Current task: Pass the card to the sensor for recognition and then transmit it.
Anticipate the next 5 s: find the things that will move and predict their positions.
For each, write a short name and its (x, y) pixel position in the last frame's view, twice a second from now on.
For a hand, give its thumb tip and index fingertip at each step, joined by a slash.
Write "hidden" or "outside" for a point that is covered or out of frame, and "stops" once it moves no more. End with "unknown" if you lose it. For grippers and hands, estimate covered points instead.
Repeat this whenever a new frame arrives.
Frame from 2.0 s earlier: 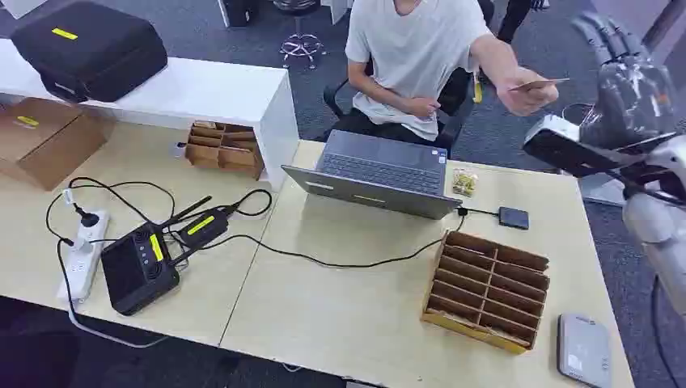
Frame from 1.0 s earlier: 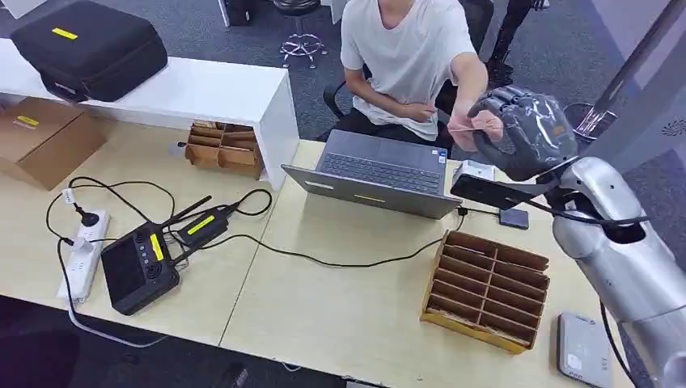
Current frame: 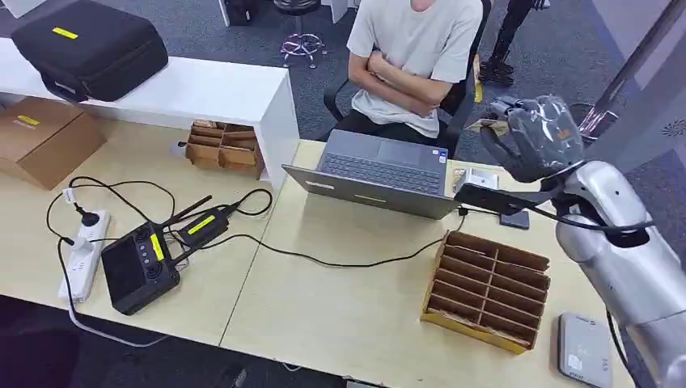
yellow patterned card: (487, 126) (574, 181) (619, 225) (619, 247) (611, 258) (610, 270) (611, 278) (612, 298) (605, 311) (591, 321) (580, 327)
five-fingered robot hand: (485, 130)/(492, 113) (575, 186)/(575, 173) (622, 232)/(619, 220) (614, 252)/(612, 242) (603, 262)/(599, 253) (603, 274)/(597, 264) (603, 281)/(598, 271) (603, 301)/(598, 292) (595, 315)/(591, 305) (582, 325)/(578, 315) (572, 332)/(568, 322)

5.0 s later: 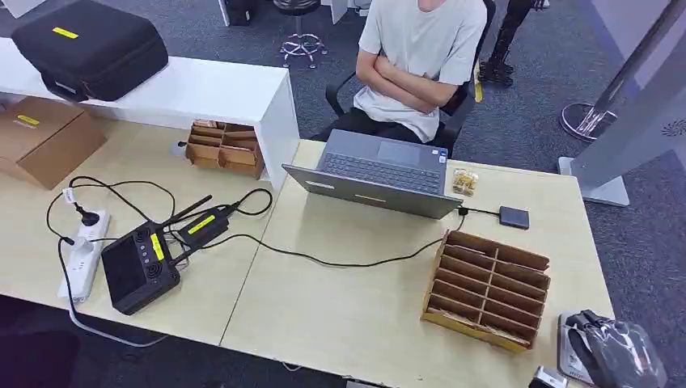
yellow patterned card: (580, 327) (579, 330) (573, 283) (579, 150) (511, 78) (478, 66) (459, 66) (447, 84) (464, 161) (466, 177) (465, 177)
five-fingered robot hand: (572, 332)/(568, 322) (571, 334)/(567, 325) (563, 287)/(557, 279) (574, 155)/(582, 143) (506, 83)/(504, 70) (476, 73)/(469, 56) (460, 75)/(450, 52) (448, 84)/(435, 47) (464, 131)/(451, 60) (508, 200)/(514, 143) (525, 249)/(538, 205)
human hand on the right: outside outside outside (408, 73)/(392, 79) (482, 107)/(462, 120) (483, 101)/(462, 113) (460, 82)/(441, 90) (447, 84)/(435, 89) (465, 157)/(476, 159) (453, 139)/(458, 140) (389, 45)/(380, 46)

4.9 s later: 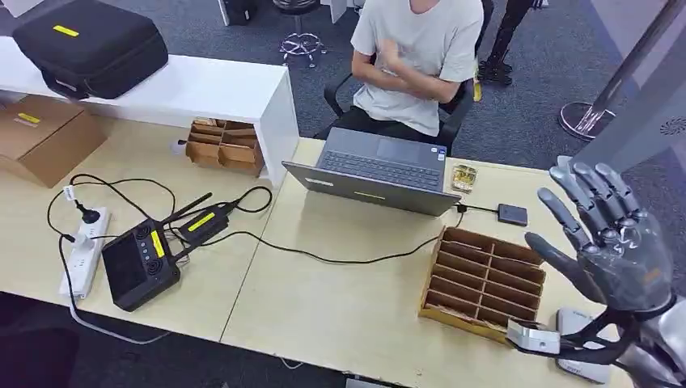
brown slotted card organizer: (483, 287) (483, 287) (483, 287) (483, 287) (483, 287) (483, 287) (483, 287) (483, 287) (484, 296) (485, 305) (485, 313)
five-fingered robot hand: (527, 237)/(540, 192) (514, 299)/(528, 259) (481, 363)/(484, 305) (476, 378)/(481, 315) (482, 371)/(487, 310) (488, 363)/(493, 304) (487, 361)/(494, 303) (486, 358)/(494, 301) (493, 350)/(497, 320) (498, 343)/(498, 335) (497, 345)/(495, 337)

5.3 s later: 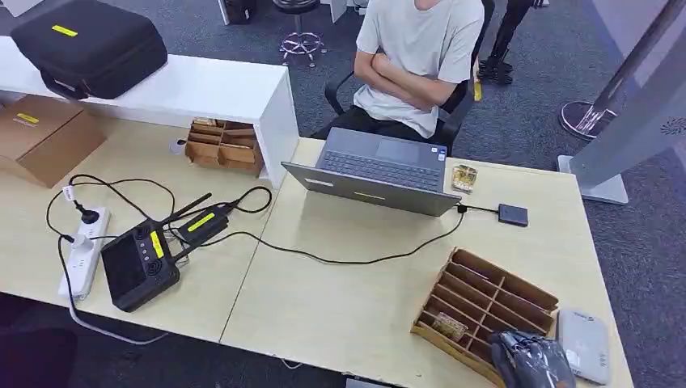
yellow patterned card: hidden hidden (514, 259) (521, 188) hidden hidden (464, 165) (466, 170) (467, 175) stops
five-fingered robot hand: (496, 346)/(493, 338) (495, 325)/(490, 318) (504, 250)/(496, 240) (500, 153)/(490, 142) (447, 66)/(439, 54) (424, 84)/(411, 60) (446, 106)/(422, 42) (533, 95)/(538, 32) (602, 86)/(630, 24) outside outside
human hand on the right: outside outside outside (391, 73)/(381, 79) (472, 110)/(457, 114) outside (461, 156)/(469, 163) (462, 158)/(471, 163) (465, 167)/(475, 171) (472, 201)/(484, 209) (479, 236)/(494, 247)

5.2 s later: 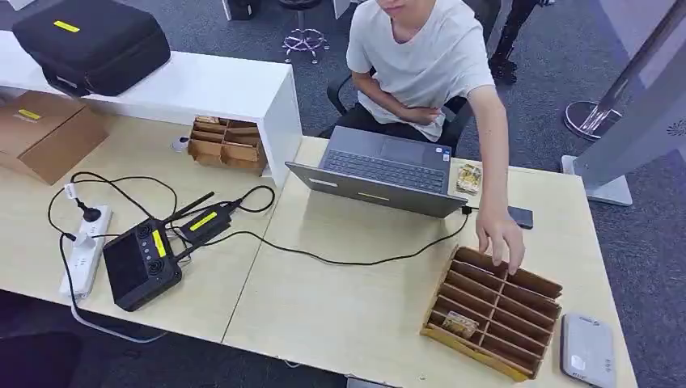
brown slotted card organizer: (492, 313) (490, 297) (486, 289) stops
yellow patterned card: (460, 325) (460, 310) (457, 303) stops
human hand on the right: (482, 250)/(497, 263) (479, 232)/(492, 248) (472, 216)/(487, 237) (432, 135)/(439, 150) (384, 65)/(379, 75) (373, 55)/(366, 64) (373, 59)/(366, 67) (372, 62)/(366, 71) (369, 65)/(363, 73) (364, 66)/(359, 74) (358, 64)/(355, 74)

